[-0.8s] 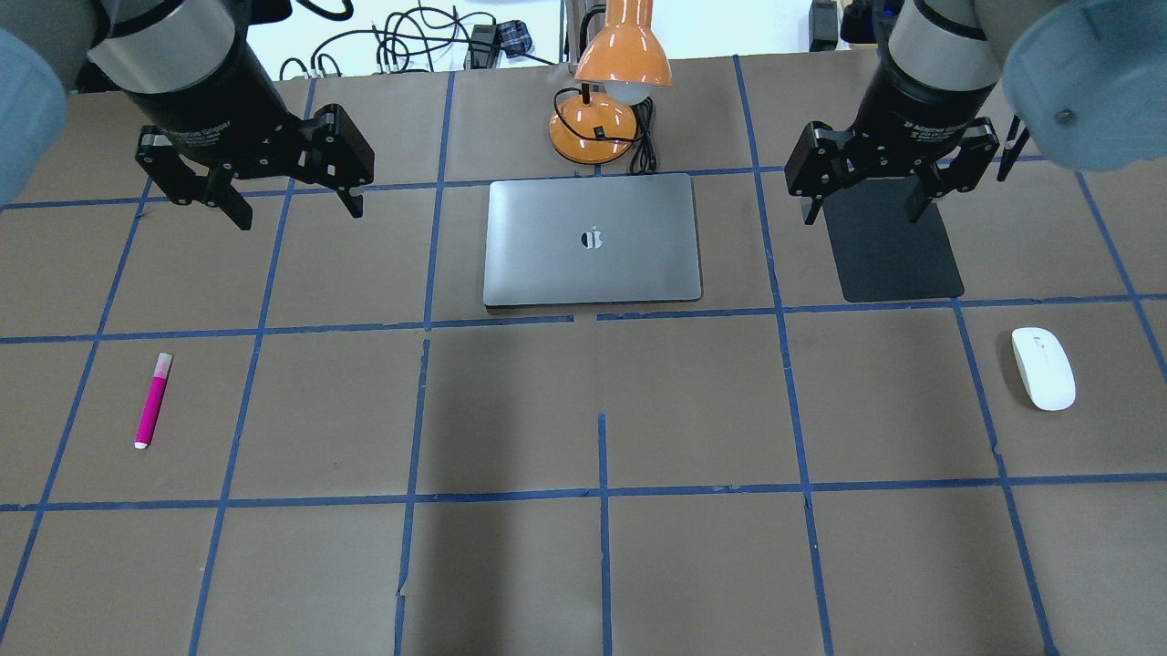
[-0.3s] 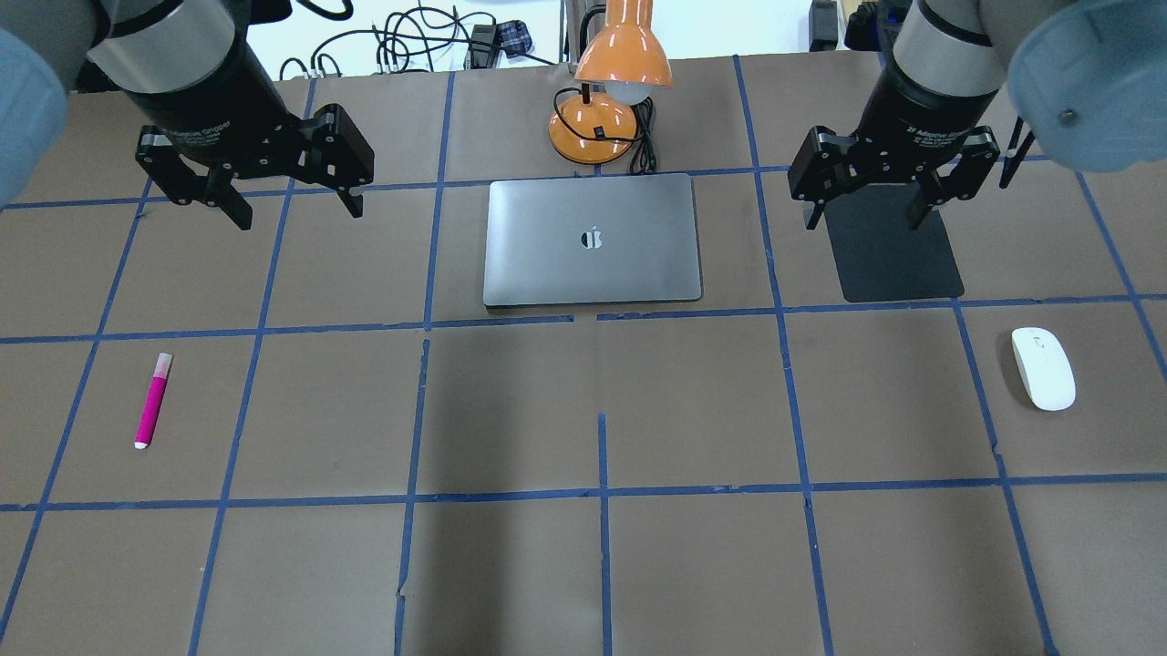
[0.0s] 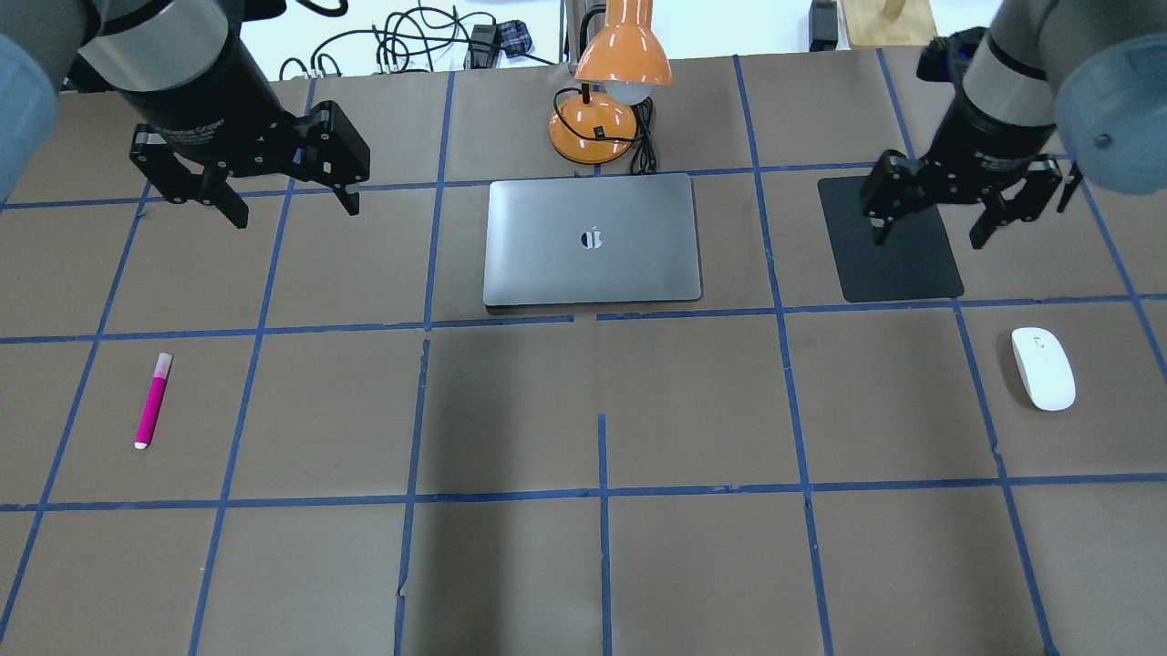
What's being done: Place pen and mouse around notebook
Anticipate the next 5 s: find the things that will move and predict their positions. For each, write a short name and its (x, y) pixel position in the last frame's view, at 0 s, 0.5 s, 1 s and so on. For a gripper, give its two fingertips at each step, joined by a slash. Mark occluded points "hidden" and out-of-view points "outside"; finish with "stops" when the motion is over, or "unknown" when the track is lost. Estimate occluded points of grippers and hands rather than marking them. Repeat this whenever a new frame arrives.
pink marker pen: (153, 401) (153, 401) (153, 401) (153, 401) (153, 401) (155, 401) (183, 396) (297, 364) (454, 374) (558, 383) (600, 403)
white computer mouse: (1043, 368) (1043, 368) (1043, 368) (1043, 368) (1043, 368) (1043, 368) (1024, 295) (932, 231) (909, 236) (902, 241) (901, 242)
robot's left gripper: (249, 220)/(350, 207) (150, 258)/(246, 245) (66, 351)/(146, 348) (105, 390)/(168, 396) (131, 394)/(186, 400) (155, 396)/(167, 397) (173, 402)/(185, 399) (297, 370)/(308, 363) (448, 381)/(455, 370) (562, 386)/(564, 374) (591, 407)/(593, 396)
robot's right gripper: (881, 241)/(971, 245) (988, 313)/(1069, 317) (1019, 345)/(1092, 348) (1022, 355)/(1093, 358) (1011, 363)/(1078, 366) (1016, 368)/(1060, 369) (1004, 300)/(1049, 297) (908, 236)/(951, 234) (883, 241)/(923, 241) (877, 227)/(939, 226) (863, 177)/(933, 171)

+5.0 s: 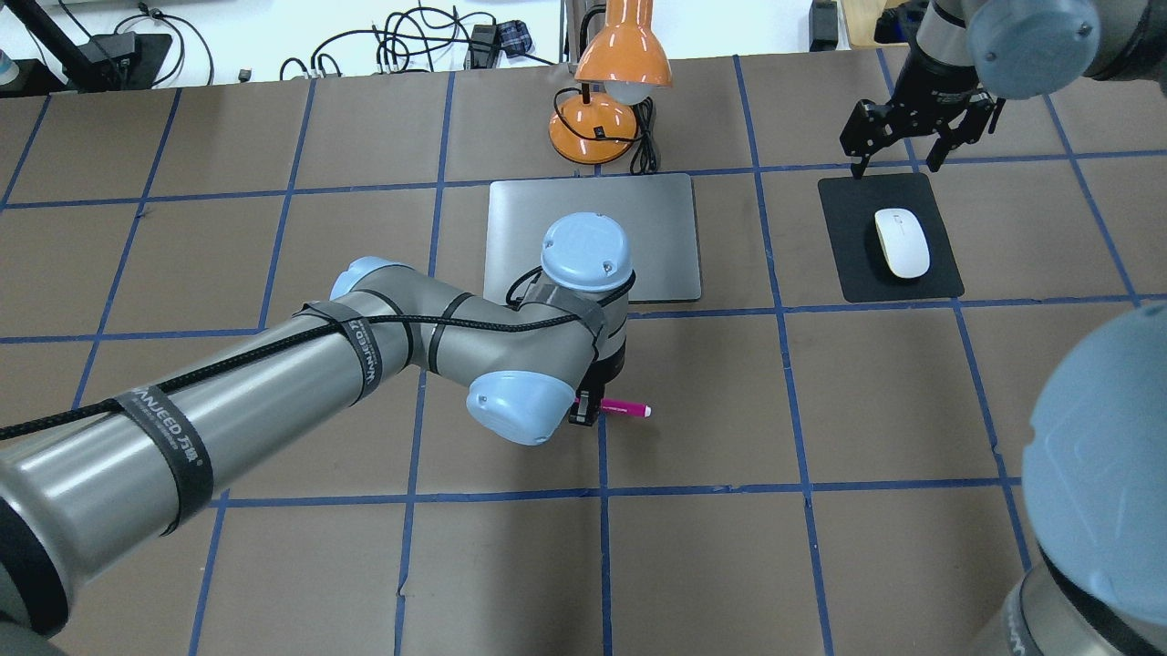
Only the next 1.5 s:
robot's left gripper: (591, 409)/(594, 397) (592, 403)/(604, 361) (504, 317)/(563, 266) (326, 270)/(417, 250)
robot's right gripper: (858, 176)/(928, 169) (819, 167)/(899, 157) (817, 184)/(904, 177) (808, 180)/(900, 173)

